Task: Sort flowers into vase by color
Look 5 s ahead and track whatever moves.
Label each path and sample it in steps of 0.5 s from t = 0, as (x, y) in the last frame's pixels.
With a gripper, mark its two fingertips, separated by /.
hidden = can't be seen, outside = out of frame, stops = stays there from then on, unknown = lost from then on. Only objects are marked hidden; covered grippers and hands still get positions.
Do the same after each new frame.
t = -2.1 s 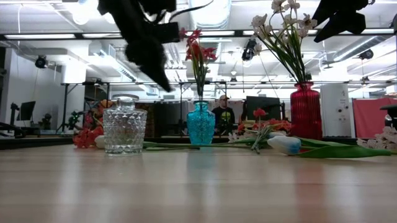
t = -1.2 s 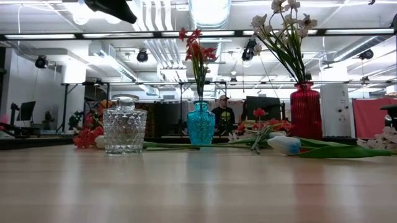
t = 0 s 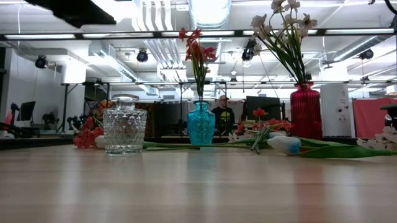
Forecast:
robot's left gripper: (117, 21)/(115, 19) (171, 20)/(171, 19) (215, 97)/(214, 99) (218, 127)/(217, 130) (215, 135)/(214, 138) (210, 131)/(208, 136) (212, 117)/(210, 120) (211, 108)/(210, 110) (214, 125)/(213, 130) (214, 140)/(214, 145) (212, 143)/(212, 146)

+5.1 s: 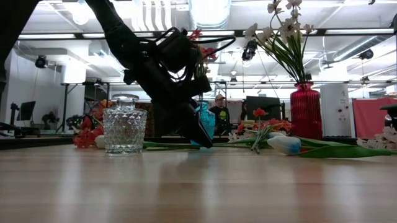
white tulip with green stem: (148, 145) (148, 145) (148, 145) (144, 133) (140, 121) (122, 67) (115, 31) (123, 23) (132, 17) (138, 19) (138, 19)
robot's left gripper: (211, 144)/(211, 147) (212, 146)/(212, 148) (212, 152)/(212, 154) (210, 144)/(210, 144) (204, 115)/(204, 115) (185, 39)/(185, 39) outside outside outside outside outside

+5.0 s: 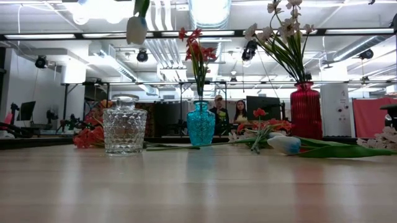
white tulip with green stem: (138, 19) (158, 17) (177, 15) (193, 12) (193, 8) (188, 5) (185, 3) hidden hidden (148, 4) (141, 2)

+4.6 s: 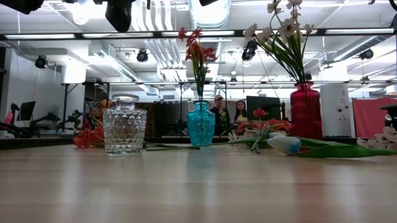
white tulip with green stem: (148, 4) (139, 2) hidden hidden hidden hidden hidden hidden hidden (177, 10) (153, 15)
robot's left gripper: outside outside outside (167, 0)/(167, 0) outside outside outside outside outside (134, 22)/(133, 13) (114, 34)/(115, 29)

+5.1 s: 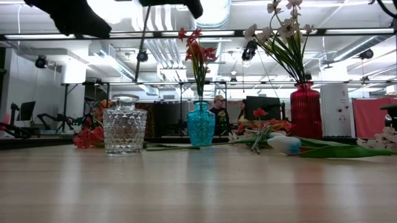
white tulip with green stem: (147, 16) (125, 26) (127, 36) (109, 37) (99, 40) stops
robot's left gripper: (109, 36)/(111, 32) (105, 38)/(107, 33) (105, 38)/(107, 34) (105, 39)/(105, 34) (93, 49)/(94, 44) (78, 63)/(81, 60) (79, 32)/(83, 27) (83, 23)/(86, 16) (97, 4)/outside stops
robot's right gripper: outside (122, 15)/(122, 15) (122, 36)/(122, 36) (121, 39)/(128, 43) (134, 35)/(144, 41) (176, 30)/(182, 36) outside outside outside outside outside

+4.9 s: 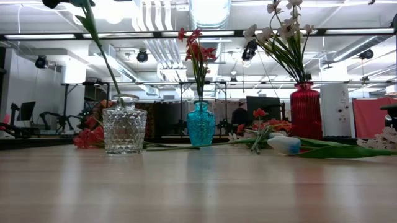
pale pink blossom bunch: (382, 141) (382, 141) (382, 141) (382, 141) (382, 141) (382, 141) (382, 141) (381, 141) (379, 141) (375, 140) (371, 139)

